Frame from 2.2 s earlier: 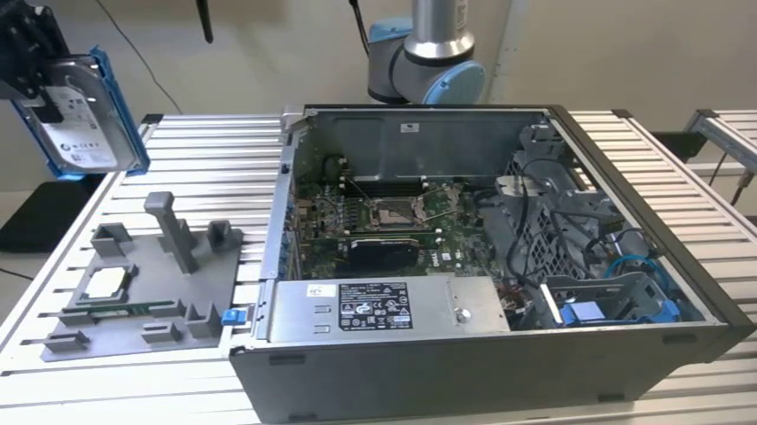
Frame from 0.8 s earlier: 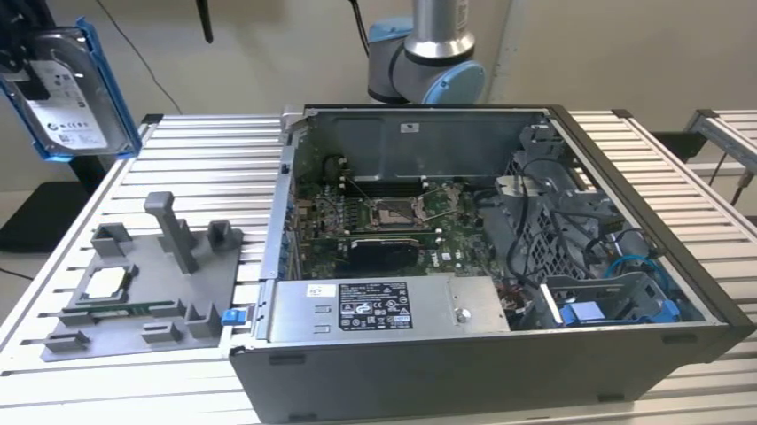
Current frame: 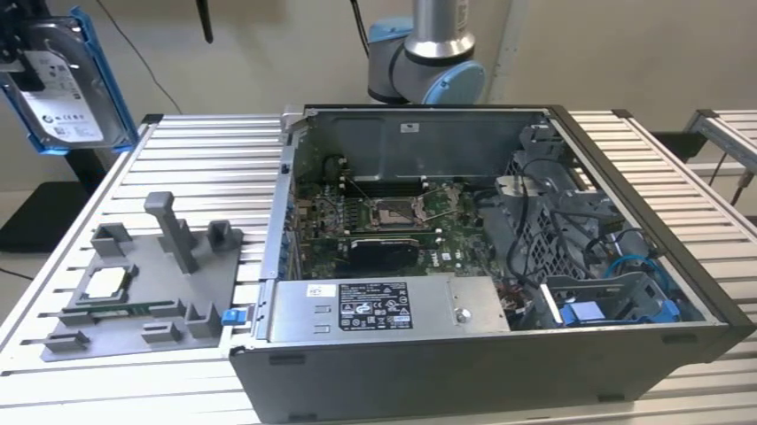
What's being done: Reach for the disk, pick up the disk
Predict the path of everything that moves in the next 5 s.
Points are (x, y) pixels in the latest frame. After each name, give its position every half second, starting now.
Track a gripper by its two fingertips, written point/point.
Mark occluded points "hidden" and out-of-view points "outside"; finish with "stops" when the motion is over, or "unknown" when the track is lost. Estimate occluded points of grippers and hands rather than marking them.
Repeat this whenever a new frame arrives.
hard disk in blue caddy: (57, 81) (53, 73) (48, 65) (44, 57) (40, 49) (42, 45) (46, 42) (50, 40) (54, 37) (64, 36) (82, 36)
black robot gripper: (32, 90)/(43, 84) (27, 82)/(38, 76) (22, 73)/(33, 68) (17, 65)/(28, 60) (12, 57)/(23, 52) (15, 53)/(26, 49) (19, 51)/(31, 46) (24, 48)/(35, 44) (29, 45)/(40, 42) (40, 44)/(50, 40) (59, 44)/(68, 40)

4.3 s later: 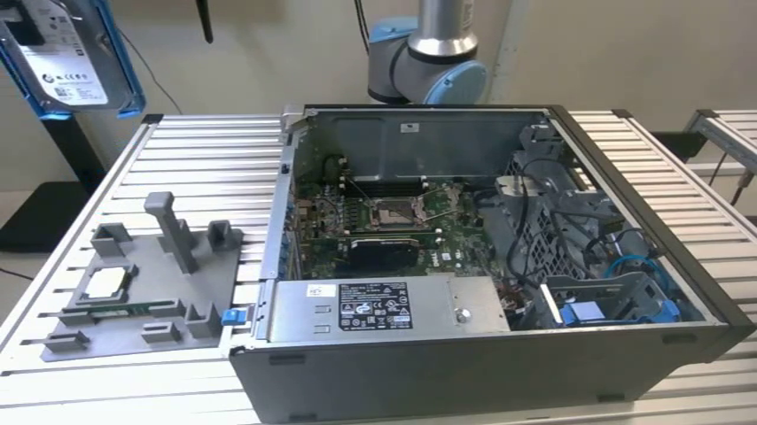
hard disk in blue caddy: (57, 35) (75, 36) (92, 37) (110, 38) (128, 38) (146, 38) (164, 38) (182, 38) (199, 38) (216, 38) (233, 37)
black robot gripper: (32, 44)/(43, 40) (51, 44)/(61, 40) (70, 44)/(79, 40) (89, 44)/(98, 40) (108, 44)/(116, 40) (126, 44)/(135, 40) (144, 44)/(153, 40) (162, 44)/(169, 40) (179, 44)/(186, 40) (196, 44)/(203, 40) (214, 44)/(220, 40)

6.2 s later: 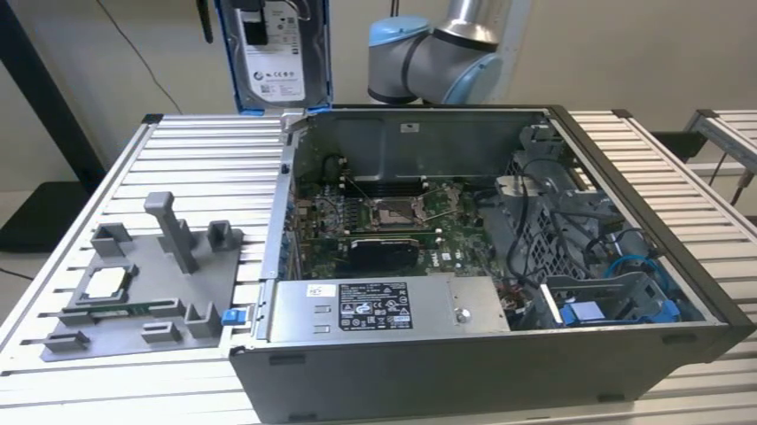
hard disk in blue caddy: (273, 37) (291, 37) (309, 37) (327, 37) (345, 37) (363, 37) (380, 37) (397, 38) (413, 38) (430, 39) (441, 39)
black robot gripper: (257, 44)/(261, 40) (275, 44)/(279, 40) (293, 44)/(297, 40) (312, 44)/(315, 40) (330, 44)/(332, 40) (346, 44)/(348, 41) (363, 45)/(363, 41) (379, 45)/(379, 41) (396, 45)/(395, 42) (412, 46)/(411, 42) (423, 46)/(421, 43)

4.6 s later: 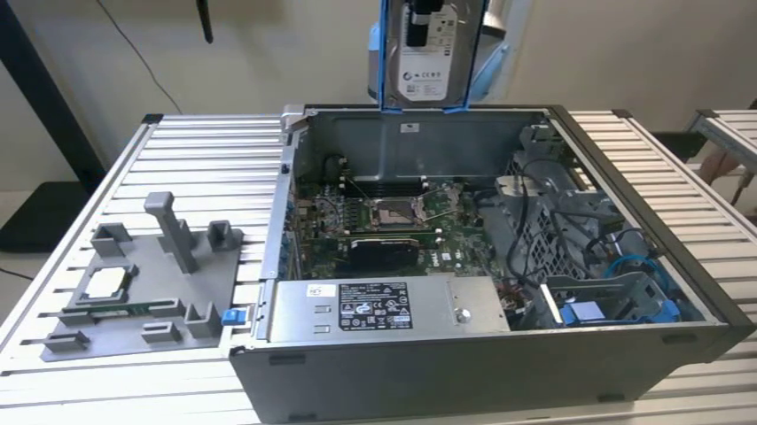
hard disk in blue caddy: (433, 39) (443, 39) (454, 40) (459, 41) (462, 44) (465, 46) (470, 52) (475, 58) (480, 65) (486, 73) (493, 80)
black robot gripper: (415, 46)/(414, 42) (425, 47)/(423, 43) (435, 47)/(433, 43) (440, 49)/(438, 45) (442, 52)/(440, 47) (445, 54)/(442, 50) (449, 60)/(447, 55) (453, 67)/(451, 62) (458, 74)/(455, 68) (463, 83)/(461, 77) (469, 92)/(466, 86)

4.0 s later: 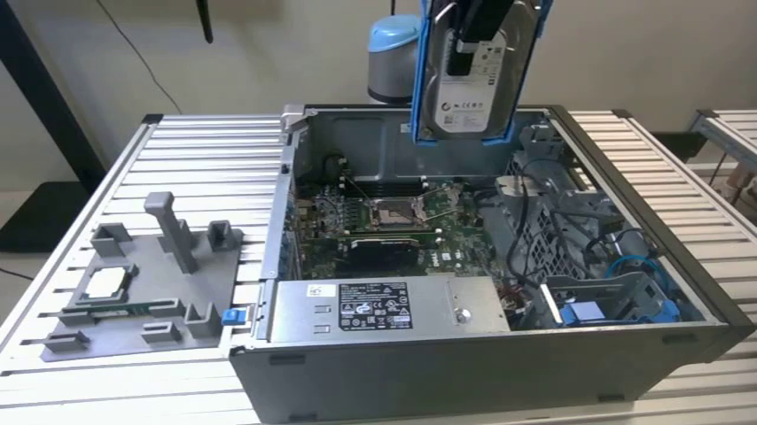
hard disk in blue caddy: (480, 65) (486, 73) (493, 80) (499, 88) (505, 96) (512, 105) (521, 116) (529, 126) (539, 136) (558, 143) (576, 150)
black robot gripper: (458, 74)/(455, 68) (463, 83)/(461, 77) (469, 92)/(466, 86) (475, 101)/(471, 94) (480, 110)/(476, 103) (487, 120)/(482, 113) (493, 132)/(488, 124) (500, 144)/(494, 135) (509, 155)/(502, 145) (526, 162)/(519, 152) (543, 169)/(536, 159)

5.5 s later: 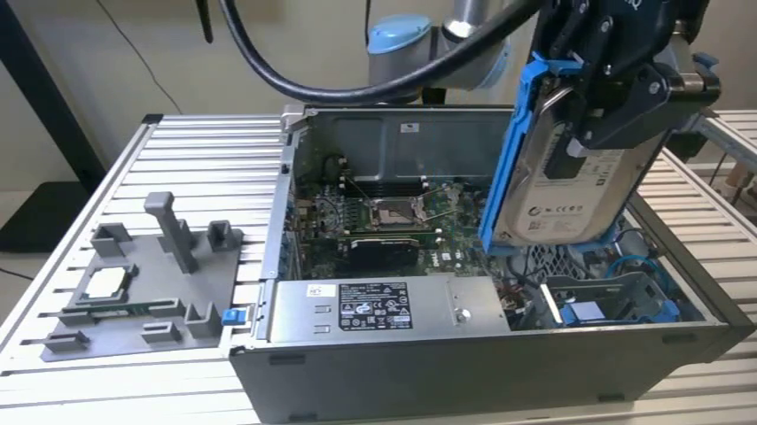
hard disk in blue caddy: (594, 157) (619, 159) (644, 162) (670, 164) (695, 167) (713, 168) (715, 175) (714, 179) (712, 179) (707, 186) (703, 193)
black robot gripper: (561, 176)/(552, 165) (587, 179)/(578, 168) (613, 182)/(603, 171) (640, 185)/(628, 174) (666, 188)/(653, 177) (684, 190)/(671, 179) (685, 196)/(671, 185) (683, 199)/(670, 188) (679, 199)/(666, 189) (675, 206)/(662, 195) (672, 212)/(659, 201)

